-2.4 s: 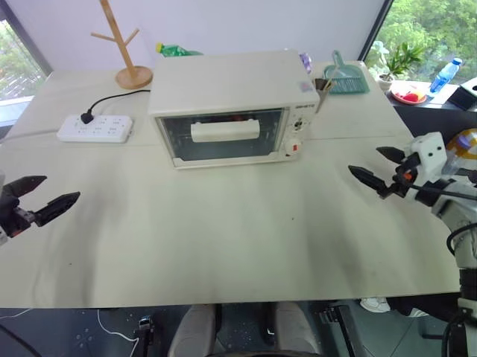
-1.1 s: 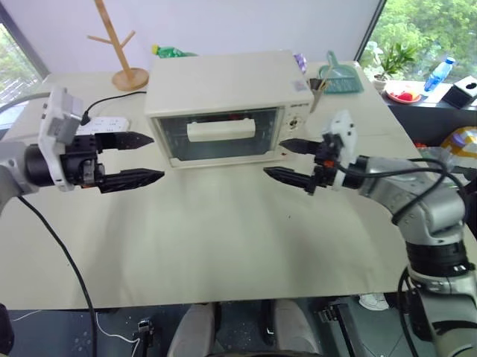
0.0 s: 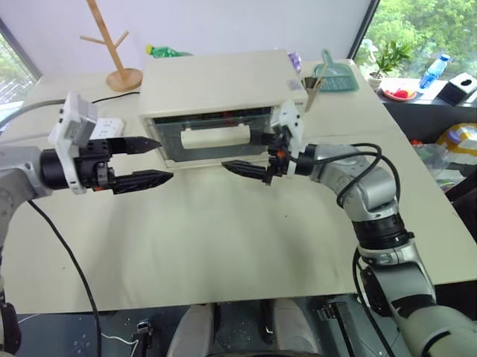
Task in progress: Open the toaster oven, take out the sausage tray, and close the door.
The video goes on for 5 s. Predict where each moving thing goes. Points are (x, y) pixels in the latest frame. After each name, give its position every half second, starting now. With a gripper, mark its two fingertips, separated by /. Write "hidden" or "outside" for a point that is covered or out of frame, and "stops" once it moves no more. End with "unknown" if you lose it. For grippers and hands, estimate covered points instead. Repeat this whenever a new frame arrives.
glass toaster oven door with white handle: (215, 141) (216, 157) (217, 163) (217, 164) (218, 170) (221, 184) (221, 191) (220, 191) stops
left gripper: (162, 144)/(174, 175) (161, 135)/(172, 160) (178, 142)/(183, 152) (184, 150)/(187, 153) (187, 163)/(189, 166) (194, 184)/(196, 186) (183, 176)/(195, 189) (171, 157)/(183, 166) (179, 152)/(186, 156) (181, 151)/(186, 154) (176, 144)/(181, 148)
right gripper: (236, 135)/(221, 164) (239, 163)/(224, 192) (239, 172)/(225, 200) (244, 178)/(229, 205) (264, 184)/(250, 213) (283, 176)/(267, 206) (288, 168)/(271, 197) (279, 154)/(260, 182) (247, 144)/(231, 159) (226, 133)/(220, 144) (216, 129)/(214, 140)

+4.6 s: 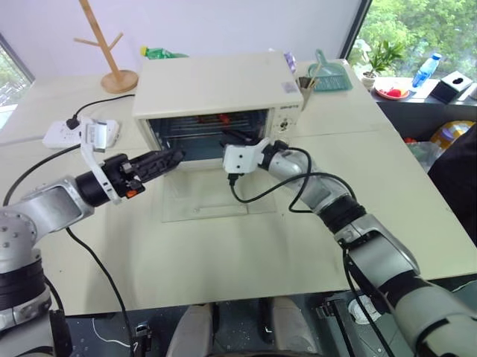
glass toaster oven door with white handle: (217, 192) (217, 192) (215, 193) (213, 193) (213, 193) (213, 193) (211, 191) (208, 189) stops
ridged metal baking tray: (209, 118) (209, 118) (206, 118) (203, 118) (203, 120) (203, 124) stops
red sausage: (222, 115) (221, 115) (219, 115) (215, 115) (215, 116) (215, 119) stops
left gripper: (180, 150)/(186, 153) (175, 142)/(180, 146) (171, 135)/(175, 140) (172, 136)/(176, 140) (173, 139)/(178, 144) (174, 143)/(180, 148) (175, 130)/(180, 135) (175, 127)/(180, 131) (171, 158)/(184, 176) (168, 150)/(182, 168) (166, 143)/(180, 161)
right gripper: (222, 131)/(219, 142) (214, 129)/(213, 139) (207, 127)/(206, 137) (208, 126)/(207, 134) (207, 129)/(207, 132) (206, 133)/(206, 135) (205, 132)/(206, 135) (203, 135)/(204, 137) stops

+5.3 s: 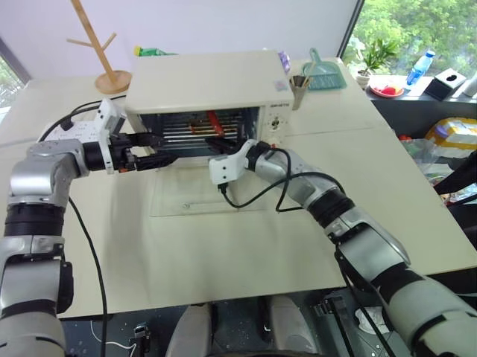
ridged metal baking tray: (200, 123) (199, 124) (198, 124) (198, 124) (199, 125) (205, 130) (211, 143) (215, 154) (219, 165) (222, 172) (223, 177)
red sausage: (214, 121) (212, 121) (212, 121) (212, 121) (214, 122) (219, 126) (221, 137) (220, 152) (219, 167) (222, 173) (225, 176)
left gripper: (164, 138)/(179, 156) (164, 138)/(178, 154) (163, 135)/(178, 152) (163, 134)/(178, 151) (163, 134)/(179, 150) (166, 133)/(181, 151) (169, 133)/(183, 150) (168, 133)/(182, 151) (168, 133)/(181, 151) (171, 152)/(181, 165) (176, 183)/(183, 187)
right gripper: (205, 139)/(206, 141) (195, 129)/(200, 147) (190, 128)/(195, 147) (191, 133)/(193, 142) (193, 137)/(194, 140) (198, 146)/(198, 148) (203, 161)/(204, 163) (211, 171)/(212, 173) (218, 182)/(219, 184) (225, 188)/(226, 190) (230, 192)/(231, 194)

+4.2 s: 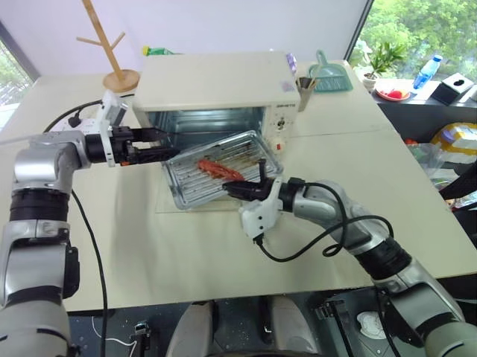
glass toaster oven door with white handle: (214, 185) (214, 185) (214, 185) (214, 185) (214, 185) (214, 185) (214, 185) (215, 185) (214, 175) (213, 163) (214, 140)
ridged metal baking tray: (221, 170) (222, 174) (223, 179) (226, 179) (230, 178) (233, 178) (201, 189) (145, 202) (105, 209) (73, 214) (87, 215)
red sausage: (221, 170) (224, 174) (227, 178) (229, 178) (232, 178) (233, 181) (206, 191) (157, 202) (119, 209) (86, 214) (100, 215)
left gripper: (168, 133)/(180, 151) (173, 164)/(182, 174) (178, 195)/(184, 196) (191, 195)/(196, 197) (202, 196)/(205, 198) (209, 200)/(212, 202) (183, 211)/(186, 213) (140, 231)/(142, 233) (108, 239)/(111, 241) (80, 244)/(83, 246) (90, 242)/(93, 244)
right gripper: (222, 185)/(223, 187) (227, 189)/(228, 192) (232, 193)/(233, 196) (234, 194)/(235, 196) (236, 195)/(237, 197) (236, 190)/(241, 213) (257, 184)/(257, 215) (282, 177)/(276, 205) (276, 172)/(272, 191) (266, 164)/(264, 173) (272, 160)/(269, 170)

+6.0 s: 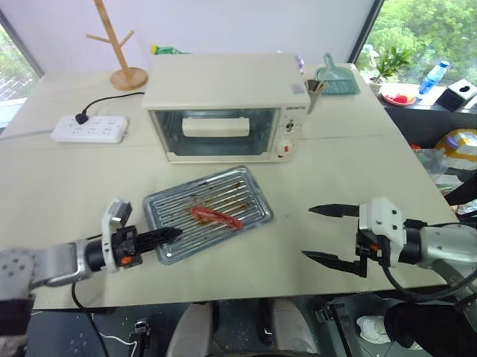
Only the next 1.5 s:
ridged metal baking tray: (208, 214) (235, 211) stops
red sausage: (217, 216) (240, 216) stops
left gripper: (180, 230)/(183, 231) (205, 222)/(207, 224) (209, 214)/(212, 216) (205, 208)/(208, 211)

